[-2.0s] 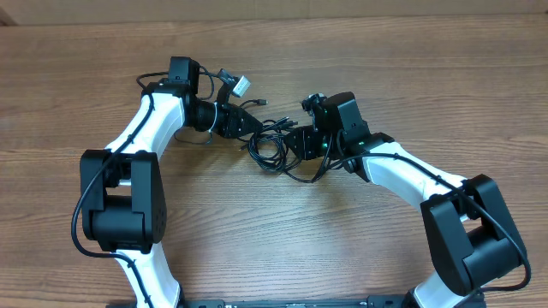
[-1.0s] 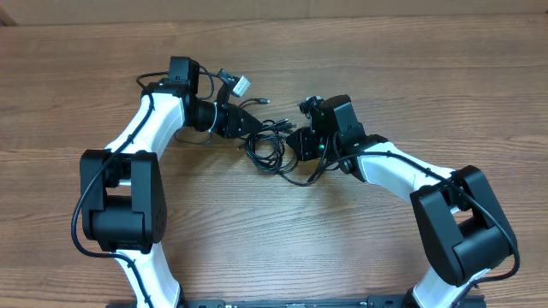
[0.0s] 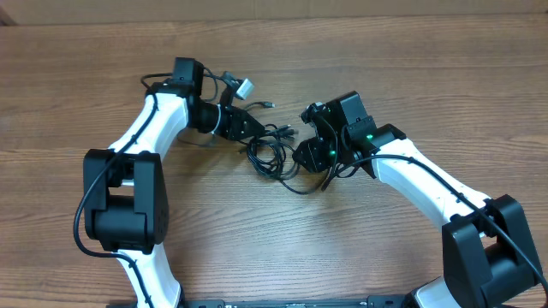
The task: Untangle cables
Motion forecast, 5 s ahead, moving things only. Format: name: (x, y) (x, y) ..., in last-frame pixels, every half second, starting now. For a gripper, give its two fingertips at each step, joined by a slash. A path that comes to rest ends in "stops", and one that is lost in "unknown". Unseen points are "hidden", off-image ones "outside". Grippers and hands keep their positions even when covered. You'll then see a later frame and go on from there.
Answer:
tangled black cables: (275, 152) (279, 155) (283, 157) (283, 157) (284, 157) (282, 155) (280, 152) (285, 143) (291, 141) (299, 155) (309, 175)
robot's left gripper: (263, 128)/(263, 128) (274, 133)/(274, 133) (274, 133)/(274, 133) (274, 133)/(274, 133) (274, 132)/(274, 132) (272, 130)/(272, 130) (262, 128)/(262, 128) stops
robot's right gripper: (299, 166)/(311, 160) (301, 164)/(311, 156) (295, 166)/(305, 157) (301, 164)/(309, 158) (302, 163)/(309, 157) (298, 159)/(298, 159) (298, 154)/(298, 154) (312, 124)/(312, 124) (353, 146)/(353, 146) (363, 192)/(363, 192) (367, 216)/(377, 217)

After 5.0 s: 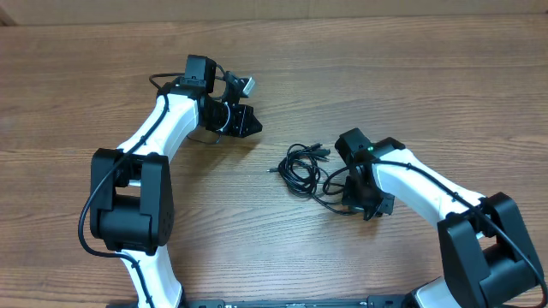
tangled black cables: (309, 175) (310, 175) (310, 175) (310, 175) (308, 175) (307, 176) (306, 176) (301, 173) (294, 169) (288, 164) (289, 164)
robot's left gripper: (261, 128)/(261, 128) (259, 129)/(267, 129) (282, 142)/(293, 146) (283, 147)/(292, 150) (289, 149)/(294, 150) (291, 152)/(291, 152) (291, 151)/(291, 151) (290, 151)/(290, 151) (284, 147)/(284, 147) (270, 138)/(270, 138) (270, 138)/(270, 138)
robot's right gripper: (368, 217)/(378, 218) (324, 187)/(358, 185) (323, 188)/(357, 185) (323, 188)/(357, 185) (321, 188)/(356, 185) (309, 186)/(336, 177) (306, 199)/(323, 186) (316, 192)/(317, 191) (318, 178)/(318, 178) (337, 145)/(337, 145) (361, 153)/(361, 153)

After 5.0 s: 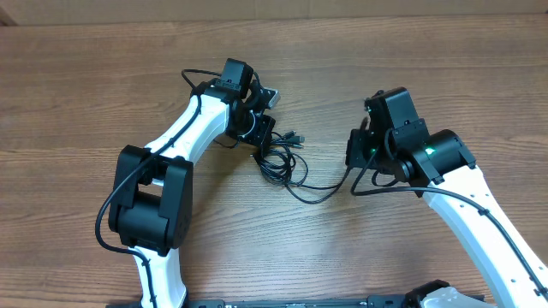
tangled black cables: (289, 164) (292, 169) (292, 169) (291, 169) (300, 176) (302, 178) (307, 177) (310, 177) (313, 176) stops
robot's left gripper: (270, 138)/(270, 138) (270, 138)/(270, 138) (270, 138)/(270, 138) (270, 138)/(270, 138) (289, 146)/(289, 146) (292, 145)/(293, 145) (296, 145)/(296, 145) (301, 144)/(301, 144) stops
robot's right gripper: (361, 153)/(361, 153) (379, 190)/(379, 190) (356, 177)/(393, 201) (343, 179)/(369, 187) (328, 181)/(348, 180) (314, 196)/(332, 194) (316, 192)/(327, 190) (321, 186)/(330, 185) (317, 178)/(328, 178) (314, 182)/(324, 180) (325, 184)/(325, 184)

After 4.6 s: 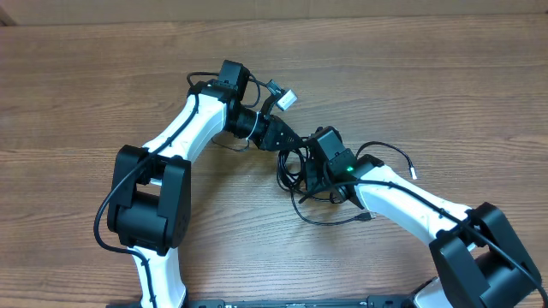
tangled black cables: (315, 175) (312, 172) (310, 169) (307, 166) (304, 166) (301, 165) (302, 166) (302, 166) (303, 167) (303, 167) (288, 162)
robot's left gripper: (302, 143)/(302, 143) (299, 141)/(299, 141) (285, 138)/(285, 138) (280, 137)/(280, 137) (277, 137)/(277, 137) (258, 136)/(275, 137) (254, 136)/(274, 137) (252, 135)/(275, 138) (251, 138)/(274, 140) (251, 154)/(268, 154) (242, 143)/(243, 143)
robot's right gripper: (316, 182)/(326, 180) (325, 185)/(325, 185) (319, 171)/(319, 171) (345, 173)/(345, 173) (339, 180)/(343, 181) (328, 167)/(329, 168) (325, 161)/(326, 161) (347, 171)/(347, 171) (333, 151)/(354, 180) (331, 148)/(354, 180) (312, 149)/(338, 169)

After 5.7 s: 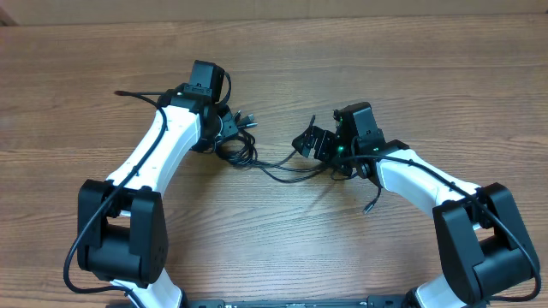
tangled black cables: (266, 155) (266, 155) (266, 155) (269, 157) (277, 162) (279, 160) (280, 160) (279, 160) (280, 160) (281, 160) (286, 159)
robot's left gripper: (213, 139)/(228, 132) (207, 144)/(226, 135) (208, 142)/(221, 137) (216, 156)/(216, 156) (232, 170)/(232, 169) (229, 153)/(229, 153) (228, 159)/(228, 159) (226, 150)/(226, 150) (213, 137)/(227, 133) (230, 141)/(242, 138) (254, 137)/(256, 137)
robot's right gripper: (297, 153)/(328, 166) (296, 154)/(327, 165) (296, 156)/(327, 167) (294, 156)/(325, 165) (276, 167)/(291, 166) (281, 172)/(286, 172) (271, 170)/(281, 171) (269, 172)/(280, 173) (268, 171)/(280, 172) (262, 179)/(275, 180) (258, 168)/(270, 171)

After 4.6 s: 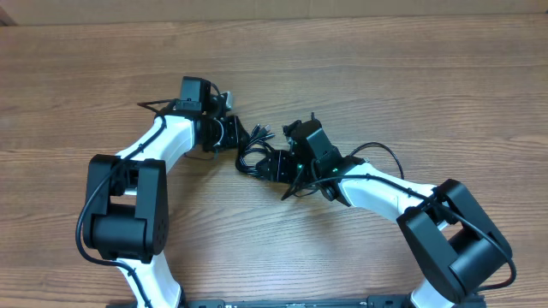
tangled black cables: (281, 160) (287, 158) (289, 157) (289, 157) (289, 158) (289, 158) (290, 158) (291, 159) (292, 159) (291, 160) (285, 168)
robot's left gripper: (242, 140)/(249, 138) (253, 137)/(255, 136) (239, 137)/(247, 135) (228, 139)/(236, 136) (215, 139)/(227, 133) stops
robot's right gripper: (261, 176)/(273, 178) (263, 165)/(273, 168) (285, 164)/(296, 168) (290, 165)/(305, 167) (265, 150)/(287, 147) (255, 172)/(279, 163) (255, 173)/(276, 164) (253, 173)/(278, 163) (237, 177)/(261, 167) (229, 185)/(251, 175) (218, 206)/(241, 193)

